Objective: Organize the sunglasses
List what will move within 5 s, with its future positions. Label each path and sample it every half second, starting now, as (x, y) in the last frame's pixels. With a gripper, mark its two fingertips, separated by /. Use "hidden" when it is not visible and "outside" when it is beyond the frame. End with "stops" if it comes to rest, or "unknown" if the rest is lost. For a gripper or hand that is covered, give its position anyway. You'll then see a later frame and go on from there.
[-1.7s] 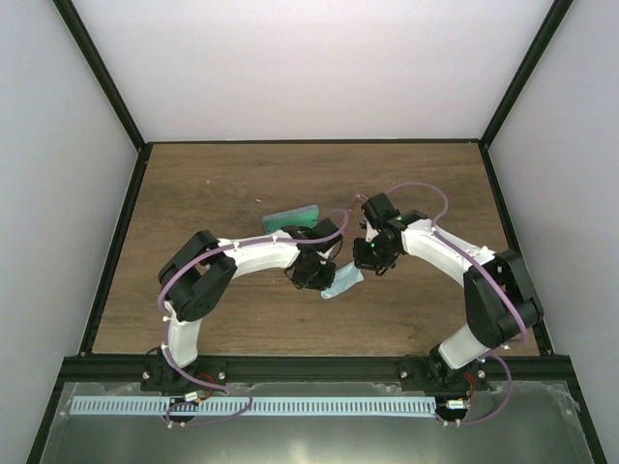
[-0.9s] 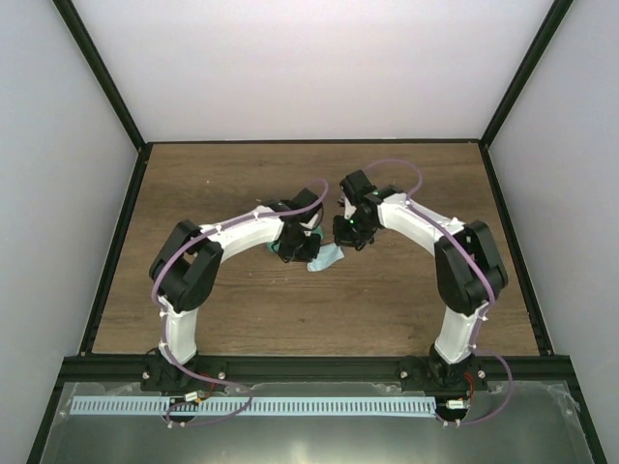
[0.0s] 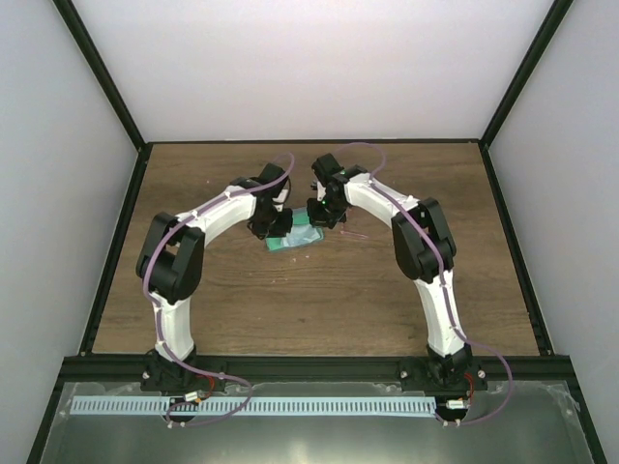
left gripper: (280, 238)/(283, 236) (280, 238)/(282, 236) (277, 242)/(279, 241) (276, 242)/(279, 240) (276, 241)/(279, 239) (279, 239)/(282, 237) (283, 238)/(286, 236) (284, 242)/(287, 240) (280, 243)/(283, 241) (283, 236)/(286, 234) (298, 234)/(301, 231)
right gripper: (314, 226)/(312, 223) (314, 226)/(312, 223) (313, 227)/(311, 225) (313, 229)/(311, 226) (313, 230)/(311, 227) (314, 231)/(312, 228) (314, 231)/(312, 228) (313, 233)/(311, 230) (314, 236)/(312, 233) (322, 230)/(320, 225) (361, 238)/(350, 226)

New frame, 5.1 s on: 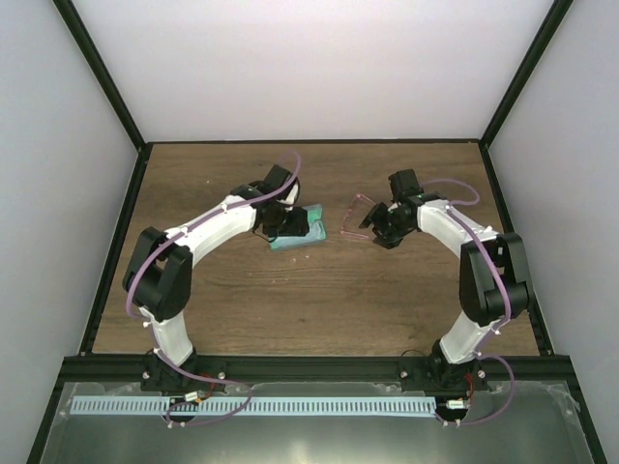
pink sunglasses: (358, 217) (357, 214) (354, 210) (352, 213) (363, 211) (344, 211) (336, 223) (338, 231) (343, 230) (357, 247) (361, 249)
left gripper: (303, 235)/(306, 231) (299, 235)/(302, 231) (298, 235)/(301, 231) (298, 235)/(301, 231) (302, 227)/(305, 224) (321, 197)/(324, 191) (334, 212)/(337, 208) (340, 246)/(343, 242) (336, 218)/(337, 208) (334, 228)/(336, 221) (340, 241)/(343, 236)
right gripper: (373, 242)/(360, 227) (357, 248)/(350, 228) (351, 241)/(349, 226) (350, 235)/(348, 231) (364, 235)/(362, 232) (359, 237)/(356, 233) (363, 239)/(360, 235) (360, 244)/(357, 240) (369, 237)/(367, 232) (380, 252)/(377, 248) (384, 251)/(382, 247)

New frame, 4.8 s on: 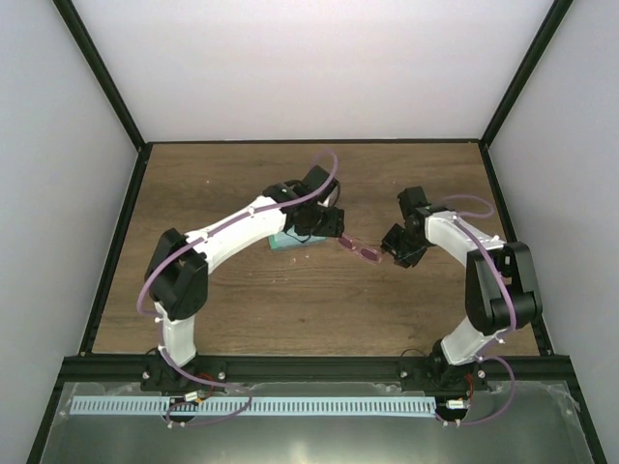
pink sunglasses: (360, 248) (362, 250) (360, 259) (354, 261) (351, 259) (350, 259) (350, 259) (357, 258) (358, 262) (356, 266) (360, 271)
left gripper: (339, 237)/(341, 233) (344, 250)/(347, 242) (346, 256)/(350, 250) (347, 256)/(350, 254) (343, 260)/(346, 256) (339, 264)/(343, 258) (339, 267)/(343, 258) (348, 262)/(352, 254) (350, 259)/(354, 252) (350, 259)/(354, 253) (343, 266)/(349, 254)
right gripper: (384, 251)/(381, 247) (385, 251)/(383, 247) (382, 266)/(379, 262) (380, 281)/(377, 277) (384, 270)/(376, 261) (387, 256)/(376, 244) (388, 257)/(378, 249) (382, 255)/(373, 247) (373, 257)/(366, 250) (368, 258)/(364, 253) (368, 260)/(364, 257)

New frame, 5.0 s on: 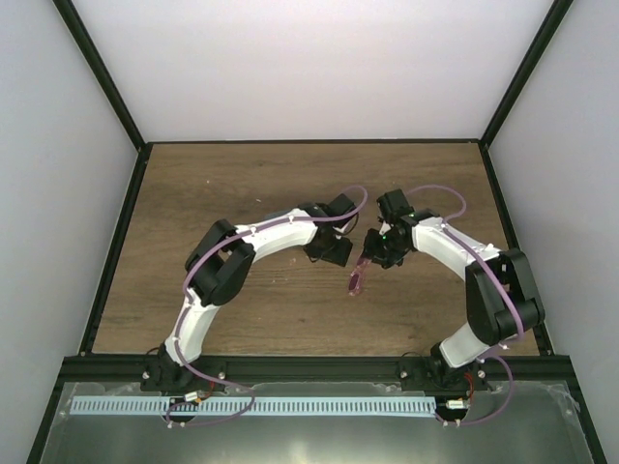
pink sunglasses: (361, 272) (361, 275) (373, 263) (389, 257) stops
left gripper: (342, 267)/(348, 254) (340, 262)/(346, 249) (338, 265)/(344, 253) (331, 266)/(336, 253) (323, 266)/(327, 253) (316, 263)/(320, 250) (317, 249)/(319, 235) (315, 239)/(317, 225) (313, 231)/(315, 218) (299, 216)/(301, 202) (265, 191)/(265, 178)
right gripper: (368, 260)/(364, 257) (366, 265)/(361, 262) (378, 253)/(373, 251) (392, 247)/(387, 246) (391, 247)/(386, 247) (389, 251)/(383, 251) (391, 256)/(384, 254) (392, 255)/(386, 252) stops

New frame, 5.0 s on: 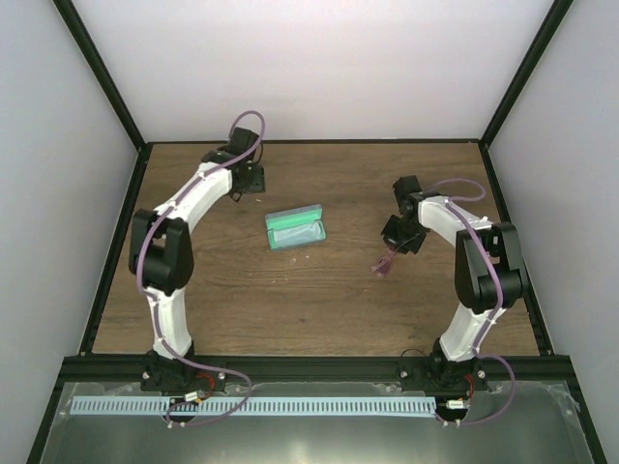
light blue cleaning cloth: (297, 235) (309, 240) stops
green-lined glasses case: (295, 227) (306, 234) (309, 238) stops
pink sunglasses: (388, 259) (388, 258) (372, 250) (343, 246) (315, 243) stops
left gripper: (262, 192)/(262, 180) (281, 232)/(284, 224) (289, 248)/(292, 239) (289, 250)/(292, 241) (288, 252)/(291, 243) (288, 252)/(291, 243) (288, 252)/(291, 243) (288, 252)/(291, 243) (285, 246)/(288, 235) (289, 236)/(292, 224) (300, 237)/(304, 225)
right gripper: (394, 252)/(389, 248) (394, 250)/(389, 246) (377, 241)/(372, 238) (348, 237)/(343, 234) (320, 233)/(315, 231) (318, 239)/(313, 237) (320, 238)/(311, 234) (326, 245)/(319, 238) (328, 253)/(324, 246) stops

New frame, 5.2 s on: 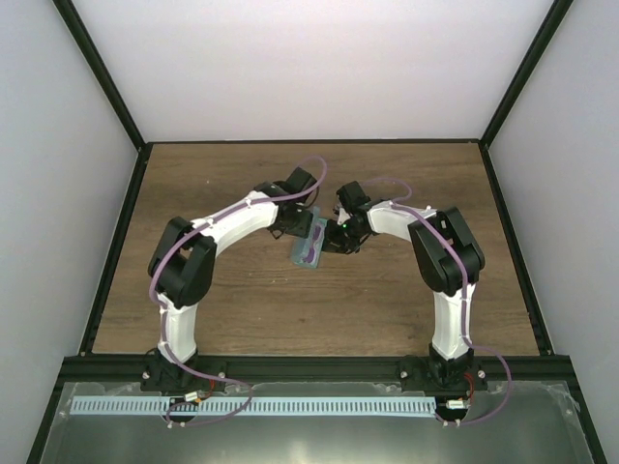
green-lined glasses case: (309, 239) (309, 239) (309, 239) (308, 238) (288, 252) (263, 271) (257, 276) stops
left gripper: (306, 238)/(309, 225) (318, 247)/(322, 234) (322, 239)/(326, 225) (321, 244)/(326, 231) (301, 258)/(306, 246) (276, 275)/(281, 262) (270, 273)/(274, 260) (258, 248)/(257, 231) (229, 234)/(223, 212) (208, 242)/(201, 221) (210, 238)/(202, 215)
right gripper: (323, 251)/(323, 244) (325, 249)/(326, 242) (343, 242)/(338, 237) (358, 241)/(353, 237) (361, 245)/(356, 240) (359, 248)/(354, 244) (357, 245)/(351, 239) (369, 237)/(367, 224) (396, 233)/(402, 212) (404, 233)/(414, 209) (403, 237)/(413, 211)

